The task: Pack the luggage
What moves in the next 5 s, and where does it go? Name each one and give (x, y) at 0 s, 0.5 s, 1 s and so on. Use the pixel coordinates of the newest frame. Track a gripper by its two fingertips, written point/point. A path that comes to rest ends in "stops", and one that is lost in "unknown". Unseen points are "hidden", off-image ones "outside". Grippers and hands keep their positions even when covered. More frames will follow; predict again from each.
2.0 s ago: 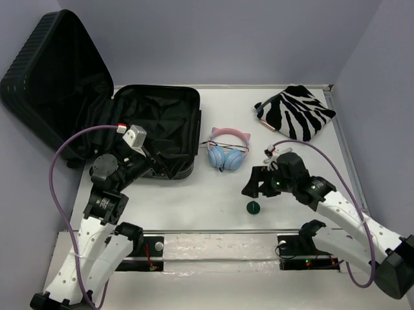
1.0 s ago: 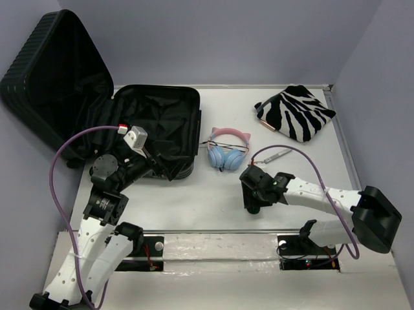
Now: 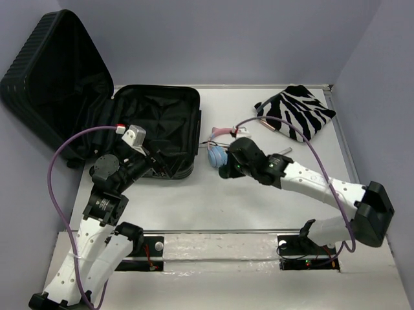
dark green round compact: (224, 172) hidden (167, 132) stops
white and silver tube: (278, 156) hidden (278, 156) (278, 156) (278, 153) (237, 130) (181, 119) (161, 134) (155, 138) stops
robot's left gripper: (171, 141)/(187, 152) (148, 140)/(169, 141) stops
robot's right gripper: (226, 168)/(226, 168) (165, 132)/(181, 128) (263, 135)/(280, 142) (272, 152)/(286, 157) (276, 154)/(280, 155) (244, 127)/(246, 127) (173, 118)/(185, 116) (260, 117)/(265, 117) (256, 120)/(262, 118) (262, 124)/(269, 122) (266, 124)/(273, 122)

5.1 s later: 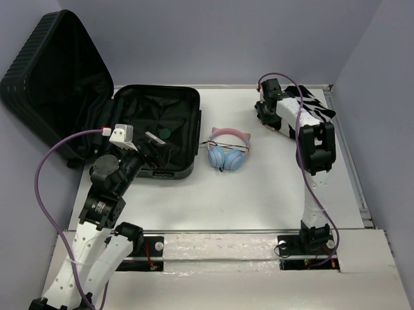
rose gold cosmetic stick: (267, 126) (267, 126) (267, 126) (265, 129) (263, 130) hidden (166, 137) stops
pink and blue cat-ear headphones: (228, 149) (228, 149) (228, 149) (228, 149) (228, 149) (228, 149) (228, 149) (228, 149) (228, 150) (227, 140) (222, 113)
robot's right gripper: (267, 124)/(271, 123) (262, 125)/(266, 124) (265, 125)/(272, 123) (262, 130)/(268, 128) (259, 139)/(263, 138) (207, 116)/(211, 115) (168, 134)/(180, 131) (195, 123)/(211, 121) (242, 146)/(258, 148) (251, 147)/(252, 147) (248, 113)/(250, 113)

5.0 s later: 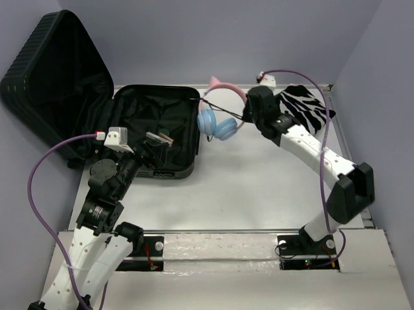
pink and blue cat-ear headphones: (221, 111) (154, 131) (146, 146) stops
zebra-striped folded cloth: (296, 113) (296, 113) (296, 113) (296, 113) (290, 118) (278, 128) (268, 138) (265, 144) (265, 145) (266, 145) (254, 129)
robot's left gripper: (147, 142)/(168, 142) (147, 142)/(168, 142) (146, 141)/(167, 142) (146, 141)/(167, 142) (147, 141)/(168, 141) (171, 141)/(189, 142) (227, 133)/(248, 137) (235, 127)/(254, 132) (239, 134)/(255, 137) (256, 141)/(257, 141) (255, 122)/(256, 122)
robot's right gripper: (243, 109)/(244, 110) (171, 118)/(180, 117) (187, 111)/(202, 109) (301, 133)/(316, 147) (301, 124)/(309, 140) (288, 134)/(289, 137) (276, 154)/(278, 156) (276, 162)/(278, 164) (276, 162)/(278, 164) (275, 162)/(277, 164) (261, 155)/(262, 156)

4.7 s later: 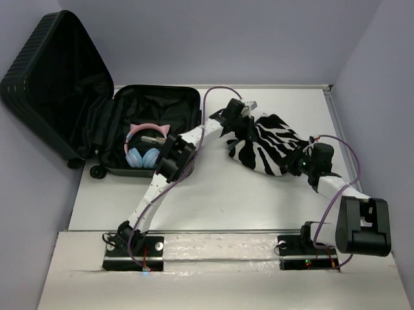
black hard-shell suitcase: (103, 102) (103, 102) (103, 102) (103, 102) (103, 102) (103, 102) (104, 102) (134, 107) (146, 107) (117, 105) (116, 105)
pink and blue cat-ear headphones: (146, 146) (146, 146) (146, 146) (146, 147) (146, 147) (146, 147) (146, 147) (158, 147) (166, 147) stops
zebra-striped folded cloth: (267, 145) (247, 120) (208, 126) (170, 133) (144, 137) (145, 136) (145, 136) (158, 136) (166, 136) stops
robot's left gripper: (256, 140)/(258, 141) (247, 102)/(248, 102) (157, 81)/(158, 80) (129, 120)/(142, 109) (96, 132)/(118, 119) (46, 164)/(62, 141) (42, 132)/(46, 128) (92, 125)/(93, 124) (116, 129)/(144, 130) (153, 126)/(177, 135) (75, 143)/(97, 127)
robot's right gripper: (275, 161)/(277, 163) (251, 140)/(253, 141) (179, 117)/(181, 117) (155, 151)/(168, 149) (165, 141)/(177, 136) (200, 148)/(200, 148) (203, 151)/(204, 150) (202, 152)/(204, 151) (207, 143)/(212, 142) (214, 139)/(219, 138) (212, 148)/(219, 146)

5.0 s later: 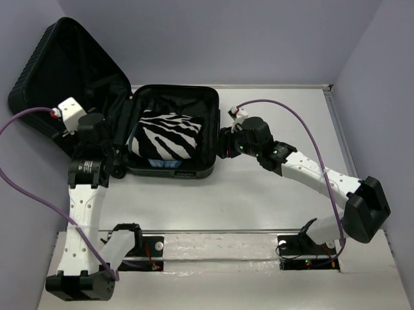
black hard-shell suitcase: (116, 105) (117, 105) (122, 103) (141, 107) (162, 111) (166, 123) (166, 126) (167, 126) (168, 127) (171, 128) (168, 133)
pink and blue cat-ear headphones: (166, 147) (167, 147) (167, 148) (176, 149) (177, 150) hidden hidden hidden hidden hidden hidden
zebra-striped folded cloth: (166, 136) (166, 136) (166, 136) (175, 138) (177, 138) hidden hidden hidden hidden hidden hidden
robot's left gripper: (74, 143)/(97, 127) (58, 148)/(73, 133) (64, 134)/(65, 133) (93, 137)/(94, 137) (123, 147)/(127, 146) (186, 151)/(207, 157) (160, 105)/(179, 101) (97, 111)/(101, 107) (103, 132)/(107, 129) (116, 141)/(118, 140) (129, 163)/(132, 161)
robot's right gripper: (212, 148)/(219, 146) (225, 149)/(236, 146) (231, 130)/(244, 132) (226, 135)/(229, 136) (223, 130)/(225, 132) (214, 133)/(216, 134) (215, 137)/(218, 138) (224, 140)/(228, 141) (229, 137)/(229, 137) (218, 134)/(218, 134) (207, 111)/(211, 111)

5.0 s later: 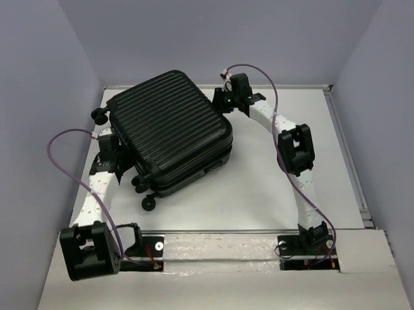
black hard-shell suitcase: (168, 133) (175, 133) (177, 132) (177, 132) (177, 132) (179, 132) (175, 130) (175, 128) (175, 126) (175, 126) (184, 125)
robot's left gripper: (129, 163)/(132, 161) (147, 160)/(152, 158) (152, 162)/(170, 163) (161, 177)/(178, 182) (170, 182)/(185, 187) (178, 184)/(188, 187) (206, 176)/(216, 178) (217, 165)/(226, 164) (215, 167)/(224, 167) (214, 165)/(222, 164) (234, 161)/(241, 158)
robot's right gripper: (207, 111)/(211, 111) (225, 93)/(240, 94) (255, 121)/(255, 121) (253, 153)/(264, 154) (249, 152)/(260, 152) (236, 149)/(243, 149) (229, 121)/(238, 121) (228, 175)/(230, 174) (206, 179)/(212, 176) (201, 174)/(207, 172) (222, 177)/(229, 177)

